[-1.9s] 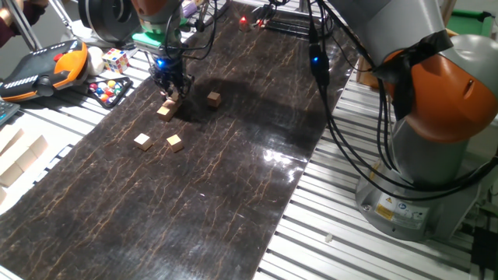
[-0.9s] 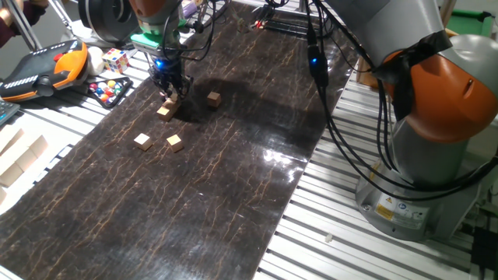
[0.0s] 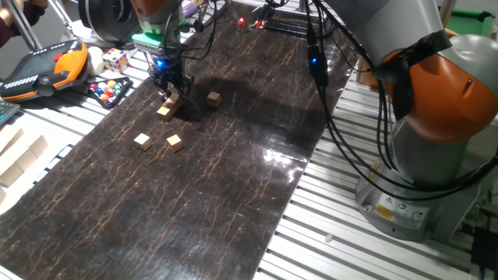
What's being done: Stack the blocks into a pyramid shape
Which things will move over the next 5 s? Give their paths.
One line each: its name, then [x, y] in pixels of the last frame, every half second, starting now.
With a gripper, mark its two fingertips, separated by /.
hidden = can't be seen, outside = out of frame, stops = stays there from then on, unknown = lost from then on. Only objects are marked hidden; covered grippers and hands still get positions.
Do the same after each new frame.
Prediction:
gripper: [168, 97]/[180, 101] [168, 98]/[180, 101] [168, 98]/[180, 101] [168, 98]/[180, 102] [168, 98]/[180, 102] [168, 98]/[180, 102] [168, 96]/[180, 99] [174, 90]/[186, 93] [182, 86]/[197, 89] [192, 83]/[214, 88] [199, 85]/[220, 92]

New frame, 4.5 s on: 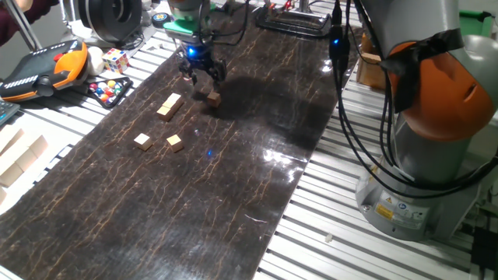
light wooden cube: [214, 100] [214, 100] [214, 100] [213, 99] [209, 96] [205, 93] [194, 92] [185, 92] [180, 92] [177, 93] [174, 94]
gripper: [192, 83]/[214, 88] [199, 85]/[220, 92] [203, 92]/[224, 99] [204, 95]/[222, 101] [208, 100]/[218, 102] [200, 97]/[209, 99] [188, 96]/[199, 96] [180, 94]/[191, 93] [175, 94]/[185, 92] [171, 95]/[182, 92] [168, 97]/[177, 92]

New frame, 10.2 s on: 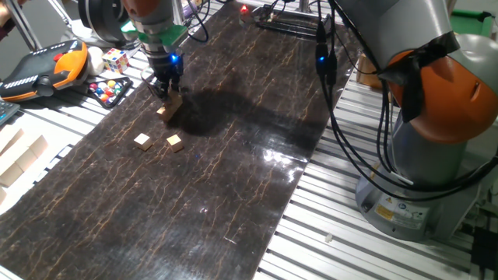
gripper: [166, 100]/[174, 91] [169, 96]/[178, 87] [172, 97]/[181, 89] [169, 106]/[180, 98] [169, 108]/[179, 101] [168, 114]/[178, 106] [169, 119]/[178, 112] [169, 119]/[178, 112] [168, 122]/[176, 116] [164, 127]/[174, 119] [162, 134]/[175, 124]

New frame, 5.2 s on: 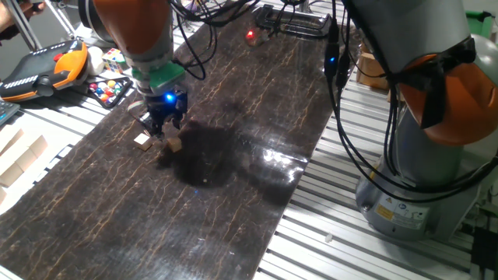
light wooden cube: [175, 143] [175, 143] [175, 143] [176, 143] [172, 138] [166, 123] [163, 112] [162, 106] stops
gripper: [161, 136]/[176, 126] [161, 140]/[181, 129] [164, 146]/[184, 136] [168, 146]/[181, 139] [167, 142]/[176, 137] [158, 126]/[168, 121] [156, 115]/[168, 112] [157, 108]/[168, 107] [156, 104]/[167, 104] stops

